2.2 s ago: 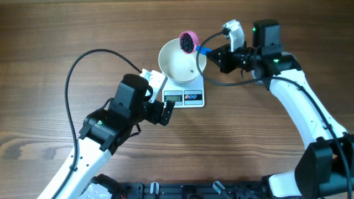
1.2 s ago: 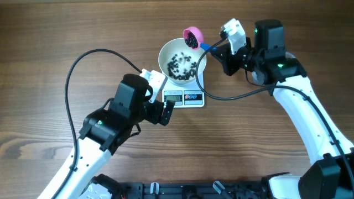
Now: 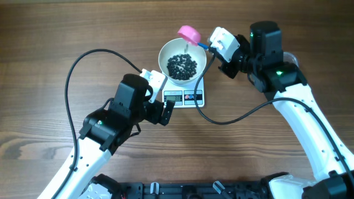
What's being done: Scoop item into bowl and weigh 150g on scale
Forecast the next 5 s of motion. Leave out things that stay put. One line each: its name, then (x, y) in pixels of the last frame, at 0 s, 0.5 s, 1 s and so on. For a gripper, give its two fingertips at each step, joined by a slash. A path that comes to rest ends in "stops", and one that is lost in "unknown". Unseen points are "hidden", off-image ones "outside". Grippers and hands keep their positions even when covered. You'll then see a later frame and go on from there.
pink scoop with blue handle: (192, 37) (199, 32) (285, 51) (285, 62) (280, 64) (276, 67) (274, 68) (274, 68) (275, 67) (276, 66) (278, 64)
right gripper: (209, 49)/(210, 47) (212, 46)/(213, 44) (288, 62)/(290, 59) (290, 70)/(292, 67) (286, 73)/(288, 70) (282, 75)/(284, 73) (280, 77)/(282, 74) (283, 76)/(284, 74) (282, 76)/(284, 74) (283, 73)/(285, 71) (286, 70)/(288, 68)

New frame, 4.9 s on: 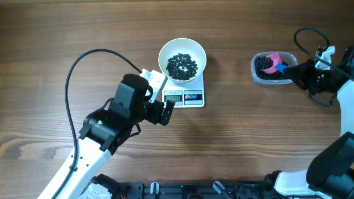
pink scoop with blue handle: (276, 65) (284, 60) (284, 51) (230, 33) (201, 38) (196, 42) (192, 45) (194, 45) (196, 43) (269, 56) (284, 63)
right gripper: (284, 71)/(285, 69) (295, 69)/(296, 66) (298, 63)/(300, 61) (248, 45)/(250, 42) (219, 49)/(220, 46) (211, 53)/(213, 51) (205, 57)/(207, 55) (207, 58)/(209, 55) (208, 57)/(210, 54) (272, 67)/(274, 64) (282, 72)/(285, 70)

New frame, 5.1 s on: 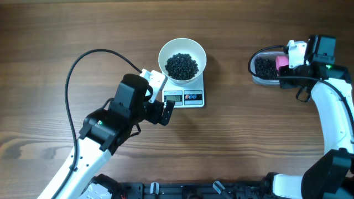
pink scoop with blue handle: (283, 64) (276, 67) (273, 69) (273, 70) (273, 71) (275, 70) (274, 68) (272, 66) (273, 64) (263, 56) (234, 45)
right gripper: (281, 73)/(283, 70) (278, 76)/(280, 73) (277, 79)/(279, 76) (280, 80)/(281, 77) (280, 79)/(282, 76) (285, 78)/(286, 75) (285, 76)/(286, 74) (284, 75)/(285, 72) (285, 73)/(287, 71) (278, 67)/(280, 64) (252, 57)/(254, 54)

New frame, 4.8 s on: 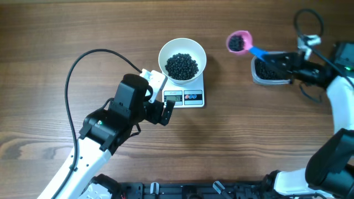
pink scoop with blue handle: (244, 45) (219, 45) (194, 44) (195, 41) (193, 41) (190, 44) (253, 52) (288, 63) (279, 66) (271, 68) (269, 69)
right gripper: (263, 57)/(264, 55) (236, 56)/(237, 54) (209, 55)/(210, 53) (209, 54)/(211, 51) (207, 55)/(208, 52) (204, 57)/(206, 54) (256, 64)/(258, 61) (286, 72)/(288, 69) (278, 75)/(280, 72) (273, 77)/(275, 74) (274, 77)/(275, 74)

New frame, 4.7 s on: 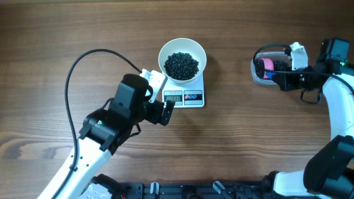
pink scoop with blue handle: (268, 69) (269, 69) (270, 69) (271, 63) (272, 49) (214, 41) (191, 50) (190, 48) (191, 50) (186, 53) (187, 51)
right gripper: (272, 77)/(274, 75) (275, 77)/(277, 74) (278, 77)/(279, 74) (282, 72)/(284, 69) (287, 63)/(289, 60) (234, 53)/(236, 50) (206, 58)/(207, 55) (202, 58)/(204, 55) (203, 59)/(205, 57) (199, 63)/(201, 60) (200, 62)/(201, 59)

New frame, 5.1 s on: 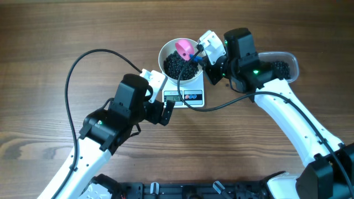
pink scoop with blue handle: (187, 51) (188, 46) (189, 42) (242, 26) (314, 7) (330, 6) (295, 31) (273, 56) (269, 69) (270, 67) (264, 50)
right gripper: (200, 61)/(201, 59) (200, 58)/(202, 55) (201, 55)/(202, 52) (248, 41)/(251, 39) (313, 23)/(316, 22) (327, 21)/(331, 20) (300, 44)/(302, 42) (282, 67)/(284, 64) (277, 78)/(279, 76) (281, 77)/(282, 74) (278, 63)/(280, 60)

